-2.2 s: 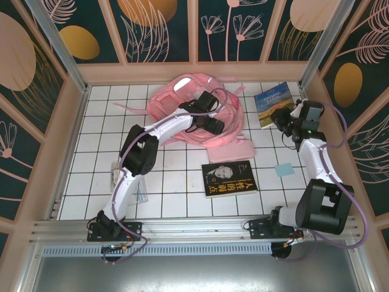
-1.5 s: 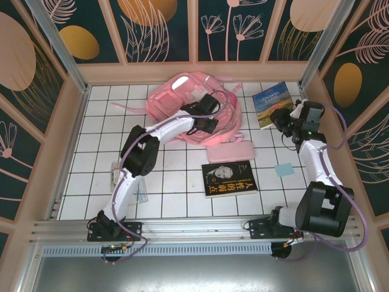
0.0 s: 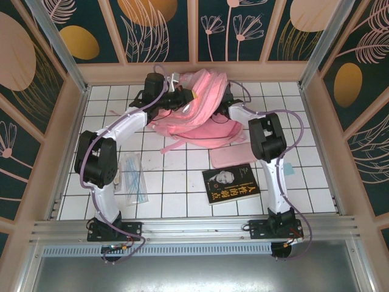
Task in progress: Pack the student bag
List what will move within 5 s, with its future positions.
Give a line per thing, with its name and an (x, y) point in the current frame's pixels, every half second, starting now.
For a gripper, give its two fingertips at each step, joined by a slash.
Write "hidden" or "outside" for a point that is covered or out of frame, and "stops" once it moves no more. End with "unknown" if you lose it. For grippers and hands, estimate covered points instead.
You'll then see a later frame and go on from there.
pink backpack: (196, 112) (194, 111) (191, 110) (185, 110) stops
black book with gold lettering: (231, 184) (231, 184) (231, 184) (231, 184) (216, 181) (196, 177) (190, 176) (189, 176) (188, 175) (190, 173) (194, 164)
robot's left gripper: (195, 96)/(195, 96) (189, 95)/(189, 94) (182, 96)/(189, 90) (177, 134)/(190, 128) (172, 151)/(185, 144) (163, 160)/(176, 152) (162, 170)/(172, 164) (165, 174)/(171, 171) (165, 174)/(170, 171) (165, 173)/(174, 168) (157, 160)/(170, 151)
robot's right gripper: (188, 110)/(190, 111) (206, 100)/(216, 106) (245, 106)/(261, 112) (239, 160)/(255, 167) (237, 184)/(255, 192) (201, 167)/(216, 173) (207, 165)/(221, 170) (203, 172)/(213, 175) (207, 170)/(211, 172) (209, 167)/(210, 168) (208, 155)/(209, 155)

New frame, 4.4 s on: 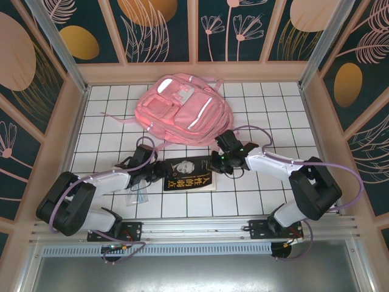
black book with gold lettering: (189, 174) (191, 167) (202, 150) (202, 159) (203, 168) (203, 171) (201, 167) (200, 153) (200, 132) (199, 126) (200, 123)
robot's left gripper: (165, 173)/(172, 170) (158, 161)/(172, 152) (168, 156)/(177, 147) (181, 149)/(189, 143) (180, 155)/(189, 149) (181, 155)/(189, 149) (181, 154)/(188, 147) (171, 125)/(182, 118) (185, 117)/(190, 117) (186, 120)/(187, 119) (187, 116)/(187, 114)
robot's right gripper: (209, 168)/(210, 168) (209, 158)/(209, 158) (218, 142)/(218, 142) (229, 141)/(237, 145) (229, 147)/(238, 151) (221, 165)/(232, 170) (222, 162)/(222, 162) (227, 126)/(228, 127) (224, 118)/(225, 119) (219, 116)/(224, 119) (213, 121)/(214, 121)

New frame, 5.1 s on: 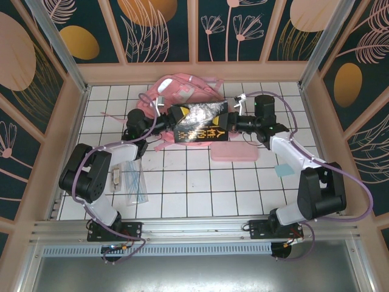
pink backpack: (185, 110) (185, 110) (185, 110) (184, 111) (188, 112) (192, 112) (193, 113) (192, 114) (190, 114) stops
black book with gold lettering: (201, 122) (258, 108) (278, 112) (274, 113) hidden hidden hidden hidden hidden hidden hidden
robot's left gripper: (186, 117)/(188, 111) (192, 107)/(208, 107) (194, 120)/(207, 125) (195, 116)/(195, 116) (190, 97)/(190, 97) (191, 98)/(192, 97) (192, 98)/(192, 98) (191, 98)/(193, 97) (169, 114)/(181, 105) (155, 143)/(164, 133) (165, 134)/(165, 133)
robot's right gripper: (214, 121)/(215, 121) (265, 111)/(266, 113) (284, 117)/(285, 119) (280, 118)/(281, 120) (245, 117)/(246, 119) (201, 109)/(201, 111) (188, 103)/(193, 114) (221, 112)/(230, 122) (226, 122)/(240, 129) (204, 131)/(220, 136) (197, 133)/(211, 137)

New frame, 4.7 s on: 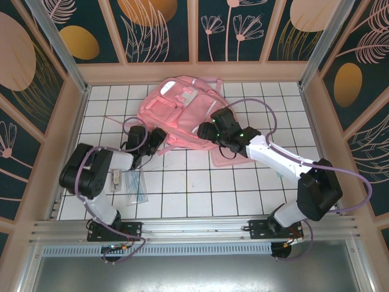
pink backpack: (187, 113) (191, 111) (192, 109) (190, 109) (189, 108) (191, 107) (191, 106) (190, 105) (190, 105) (188, 105) (187, 104)
robot's left gripper: (159, 142)/(164, 134) (168, 130)/(168, 130) (169, 123)/(170, 123) (168, 121)/(168, 121) (167, 124)/(167, 123) (170, 124)/(170, 123) (171, 120)/(171, 120) (170, 120)/(170, 119) (173, 122)/(173, 121) (171, 124)/(172, 124) (165, 119)/(165, 119)
robot's right gripper: (202, 131)/(218, 135) (187, 145)/(200, 145) (174, 145)/(183, 142) (174, 132)/(175, 132) (189, 140)/(189, 140) (192, 145)/(195, 144) (176, 135)/(185, 132) (176, 127)/(182, 125) (181, 129)/(182, 129) (202, 137)/(202, 137) (219, 136)/(220, 136)

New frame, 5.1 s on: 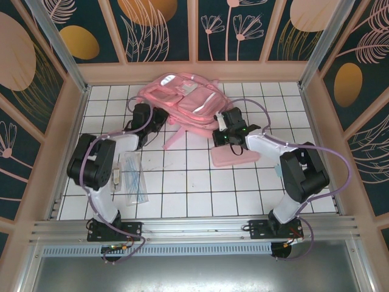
pink backpack: (187, 103) (184, 104) (181, 104) (180, 109) (181, 110) (195, 108) (199, 109) (200, 111) (193, 111) (189, 113) (190, 114)
robot's left gripper: (165, 114)/(166, 113) (157, 128)/(163, 115) (167, 122)/(168, 118) (164, 129)/(165, 129) (164, 129)/(164, 129) (162, 115)/(163, 113) (145, 131)/(154, 118) (165, 132)/(165, 132) (158, 127)/(159, 126) (150, 122)/(151, 121) (156, 135)/(157, 133)
robot's right gripper: (215, 137)/(215, 137) (184, 134)/(184, 134) (173, 138)/(173, 138) (201, 153)/(201, 153) (217, 134)/(217, 134) (193, 145)/(193, 145) (169, 148)/(169, 148) (172, 155)/(172, 155) (205, 149)/(205, 149) (208, 152)/(208, 152) (182, 145)/(189, 146)

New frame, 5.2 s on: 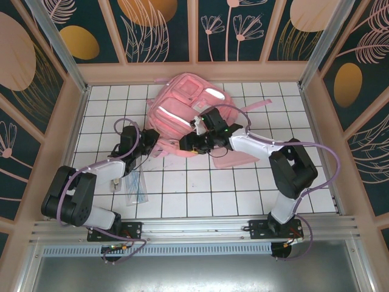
robot's left gripper: (157, 135)/(158, 133) (158, 136)/(159, 134) (158, 138)/(159, 137) (159, 140)/(160, 138) (159, 140)/(160, 138) (159, 139)/(160, 138) (160, 137)/(161, 135) (156, 133)/(157, 131) (143, 128)/(148, 117) (151, 133)/(156, 119) (163, 142)/(169, 128)
robot's right gripper: (179, 148)/(187, 150) (176, 145)/(183, 146) (174, 146)/(180, 147) (176, 148)/(181, 149) (175, 147)/(177, 147) (176, 147)/(176, 147) (183, 149)/(183, 149) (197, 149)/(197, 149) (205, 141)/(205, 141) (182, 125)/(182, 125) (194, 141)/(197, 141)

